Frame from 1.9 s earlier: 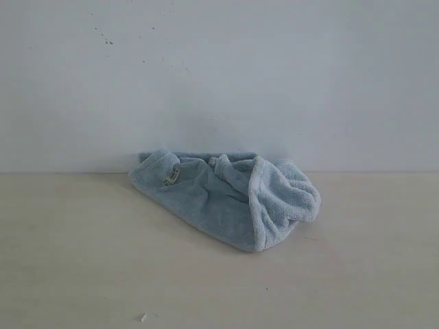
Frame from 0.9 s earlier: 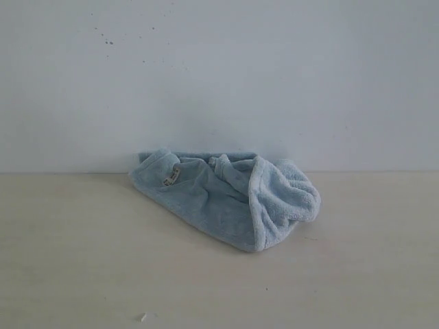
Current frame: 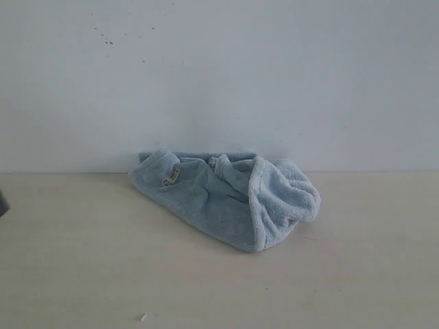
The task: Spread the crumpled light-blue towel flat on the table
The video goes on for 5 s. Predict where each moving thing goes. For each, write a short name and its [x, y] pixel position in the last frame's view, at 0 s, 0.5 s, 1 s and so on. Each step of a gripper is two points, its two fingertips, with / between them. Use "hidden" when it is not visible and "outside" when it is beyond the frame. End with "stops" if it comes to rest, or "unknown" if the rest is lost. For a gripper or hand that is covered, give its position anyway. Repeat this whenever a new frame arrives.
light-blue towel: [232, 195] [232, 195] [232, 195] [232, 195] [232, 195] [232, 195] [234, 199] [220, 215] [204, 225] [199, 226] [199, 226]
robot's left gripper: outside/[0, 200] [108, 195]/[136, 187] [121, 166]/[147, 163] [121, 179]/[148, 178] [146, 188]/[172, 185] [157, 199]/[170, 198] [156, 207]/[159, 207] [148, 245]/[150, 245] [106, 284]/[108, 285] [56, 251]/[87, 254] [72, 262]/[105, 263]

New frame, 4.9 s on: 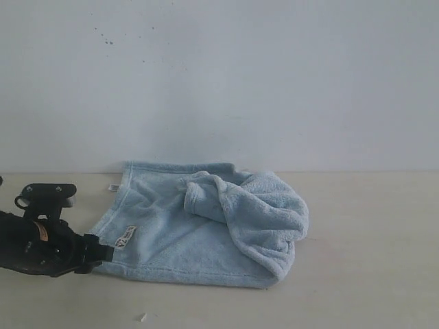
light-blue towel: [199, 226] [199, 226] [197, 227] [188, 232] [175, 243] [170, 247] [169, 248] [171, 246] [171, 245] [187, 242] [215, 246]
robot's left gripper: [69, 258]/[102, 260] [72, 258]/[103, 260] [84, 261]/[87, 261] [60, 259]/[63, 259] [38, 269]/[42, 269] [32, 279]/[36, 279] [33, 276]/[37, 276] [42, 254]/[45, 254] [43, 250]/[47, 249] stops
robot's right gripper: outside outside outside outside outside outside [342, 189]/[345, 188] [185, 205]/[207, 182] [188, 207]/[199, 196] [259, 170]/[260, 170] outside

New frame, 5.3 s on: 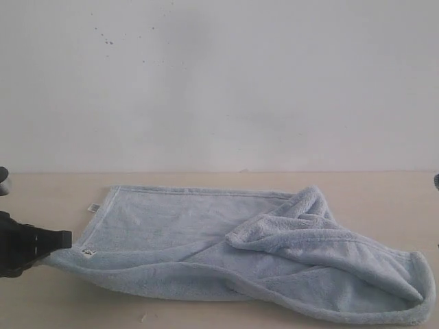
light-blue towel: [244, 253] [244, 253] [244, 253] [244, 252] [244, 243] [244, 229] [224, 257] [219, 250] [221, 253] [226, 204] [232, 182]
robot's left gripper: [43, 249]/[47, 249] [42, 251]/[46, 251] [42, 251]/[46, 251] [42, 251]/[46, 251] [42, 251]/[46, 251] outside outside outside outside outside [1, 185]/[5, 186]
robot's right gripper: outside [417, 245]/outside [415, 230]/outside [393, 256]/[423, 259] [423, 259]/[426, 259] outside outside outside outside outside outside

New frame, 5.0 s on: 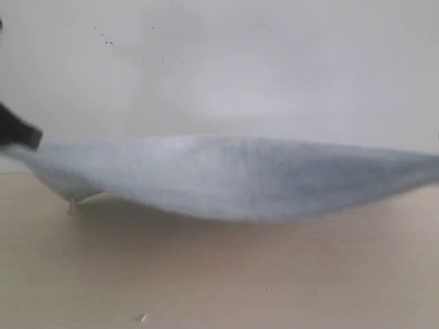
light-blue towel: [232, 177] [236, 254] [237, 289] stops
robot's left gripper: [1, 141]/[5, 143] outside outside/[7, 295] outside/[19, 261] [30, 242]/[64, 248] [68, 225]/[72, 226] [77, 243]/[79, 243] [69, 241]/[71, 241] [54, 236]/[56, 236] [45, 212]/[48, 212] [79, 211]/[81, 211]
robot's right gripper: outside outside outside outside outside [432, 243]/[435, 243] [431, 241]/[434, 241] [423, 257]/[426, 257] [418, 220]/[421, 220] [421, 216]/[424, 216] [419, 253]/[422, 252]

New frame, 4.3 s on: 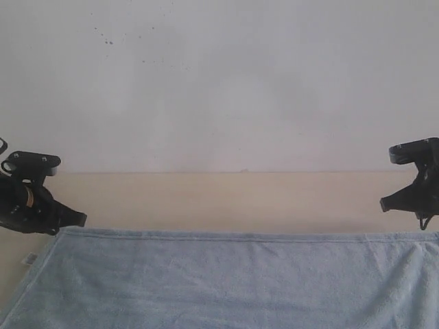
robot's left gripper: [53, 224]/[55, 224] [59, 198]/[61, 198] [80, 235]/[82, 236] [85, 247]/[87, 248] [77, 241]/[79, 242] [67, 203]/[69, 203] [39, 168]/[42, 168] outside outside outside outside
robot's right gripper: [419, 216]/[422, 215] [424, 219]/[427, 218] [414, 260]/[417, 260] [411, 263]/[413, 263] [399, 243]/[402, 242] [400, 207]/[403, 207] [438, 205]/outside outside outside outside outside

